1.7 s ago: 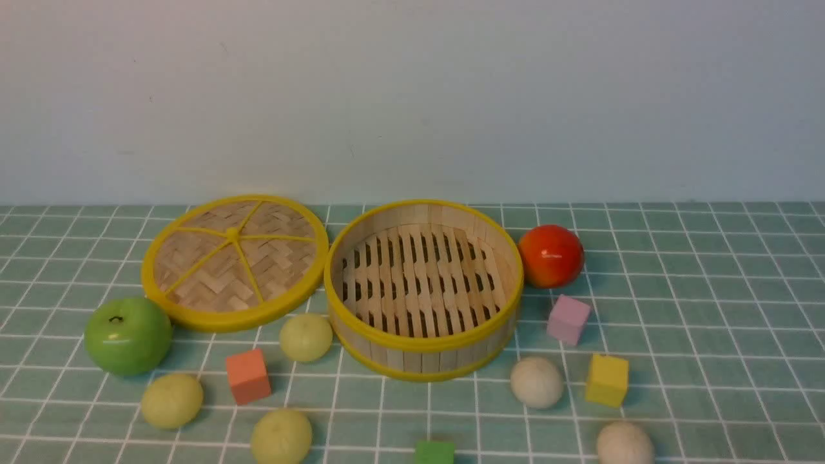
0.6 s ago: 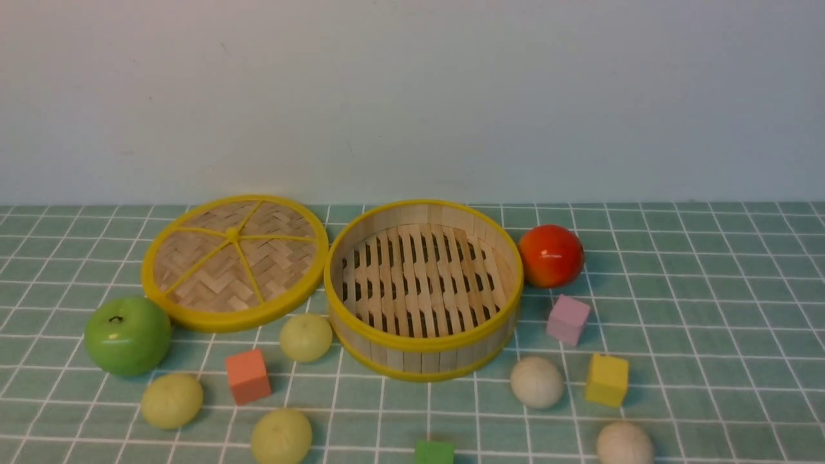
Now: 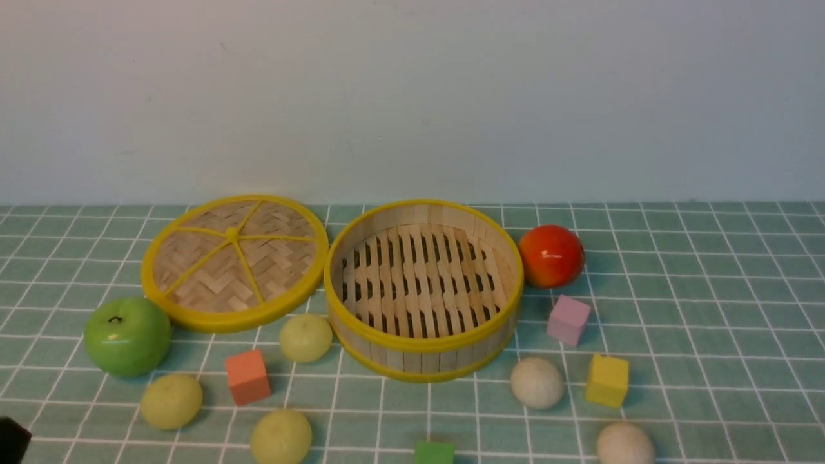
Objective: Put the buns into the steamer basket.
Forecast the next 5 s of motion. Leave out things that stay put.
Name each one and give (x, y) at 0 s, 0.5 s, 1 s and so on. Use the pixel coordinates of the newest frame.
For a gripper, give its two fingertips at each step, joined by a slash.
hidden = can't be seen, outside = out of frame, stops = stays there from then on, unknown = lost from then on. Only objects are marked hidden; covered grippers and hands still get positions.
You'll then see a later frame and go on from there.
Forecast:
yellow-green bun: (171, 401) (171, 401) (171, 401) (172, 397) (174, 375) (176, 354) (209, 333) (292, 312) (374, 291) stops
robot's left gripper: outside/(16, 440) outside (64, 341)/(95, 327) (125, 357)/(155, 348) (157, 388)/(185, 381) (175, 384)/(185, 382) (229, 232)/(229, 232) (369, 265)/(370, 264) (339, 271)/(376, 265) (266, 282)/(301, 287) (298, 323)/(322, 328)

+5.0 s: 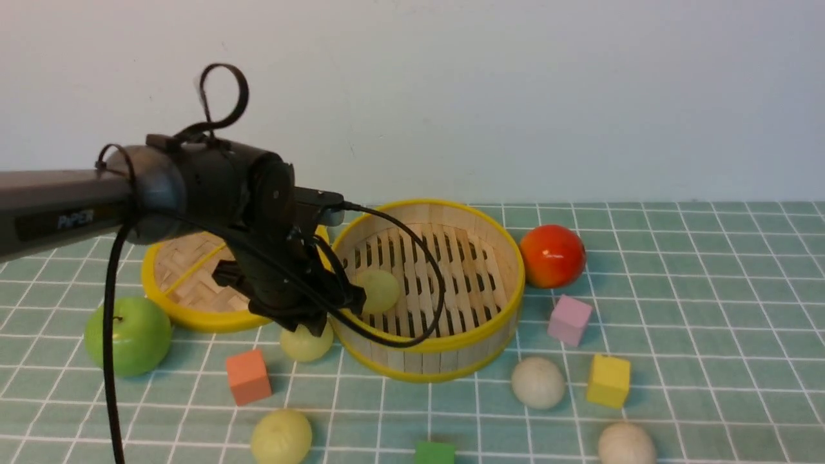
yellow-green bun: (305, 338) (322, 277) (339, 217) (360, 217) (382, 232) (404, 247) (404, 247) (404, 247) (404, 247) hidden hidden
yellow-green bun: (281, 438) (281, 438) (281, 438) (281, 438) (281, 438) (281, 438) (282, 438) (283, 438) (284, 438) (372, 366) (439, 315)
robot's left gripper: (298, 323)/(322, 328) (304, 330)/(317, 333) (322, 219)/(322, 219) (403, 212)/(403, 212) (391, 233)/(411, 235) (270, 164)/(326, 168) (252, 389)/(284, 395) (262, 415)/(289, 421) (284, 427)/(286, 428) (352, 273)/(353, 273) (442, 307)/(444, 307)

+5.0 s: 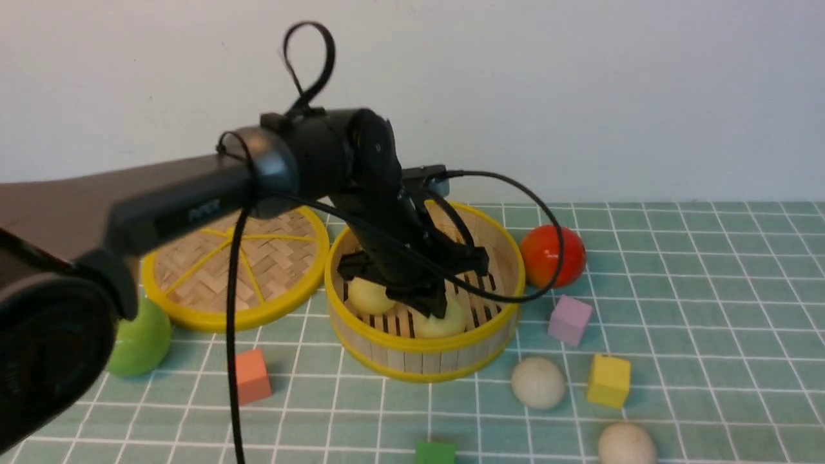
robot's left gripper: (441, 309)/(443, 308) (394, 271)/(441, 272) (109, 120)/(163, 121) outside outside outside outside stops
robot's right gripper: outside outside outside outside outside outside outside outside outside outside (697, 358)/(720, 359)

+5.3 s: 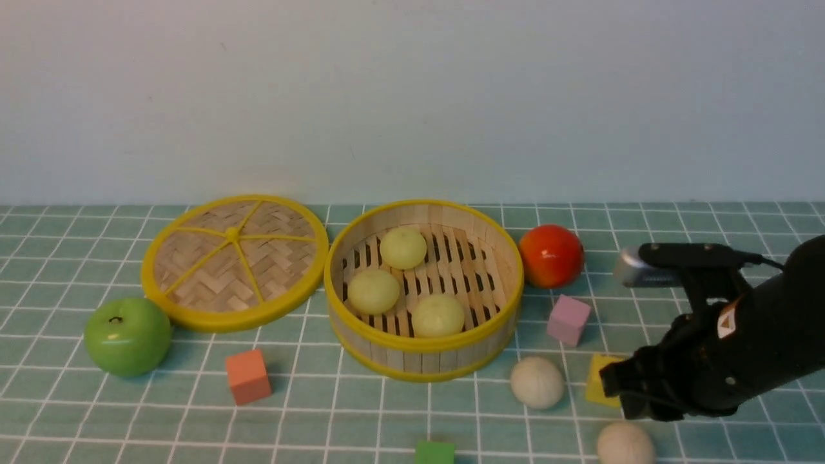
white bun: (625, 447) (625, 447) (572, 339) (512, 255) (486, 273) (474, 281) stops
white bun: (538, 383) (538, 383) (538, 383) (538, 383) (538, 383) (538, 383) (538, 383) (538, 383) (512, 341) (485, 296) (458, 250)
robot's right gripper: (623, 406)/(649, 405) (611, 442)/(634, 440) (607, 365)/(610, 365) (488, 247)/(490, 247) (474, 274)/(494, 273) (515, 265)/(561, 261) (535, 368)/(570, 366) (519, 368)/(551, 367) (531, 356)/(534, 356) (471, 210)/(475, 210) (450, 234)/(487, 234)

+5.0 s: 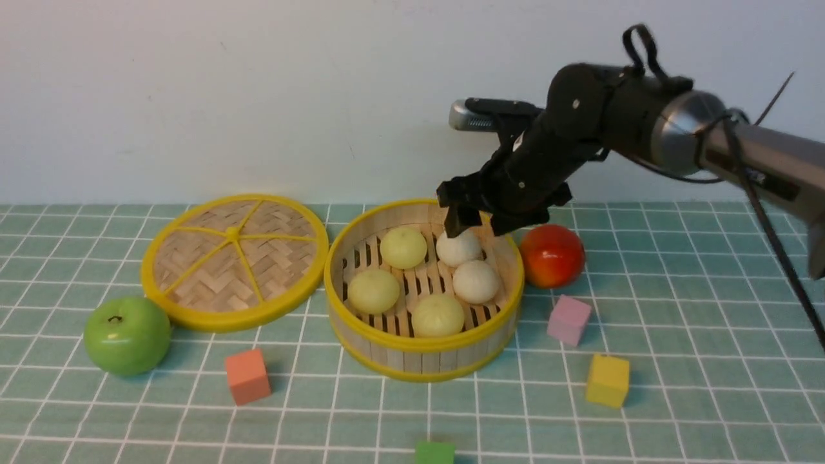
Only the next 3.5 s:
robot's right gripper: (451, 228)/(494, 227) (635, 74)/(650, 74) outside outside outside outside stops

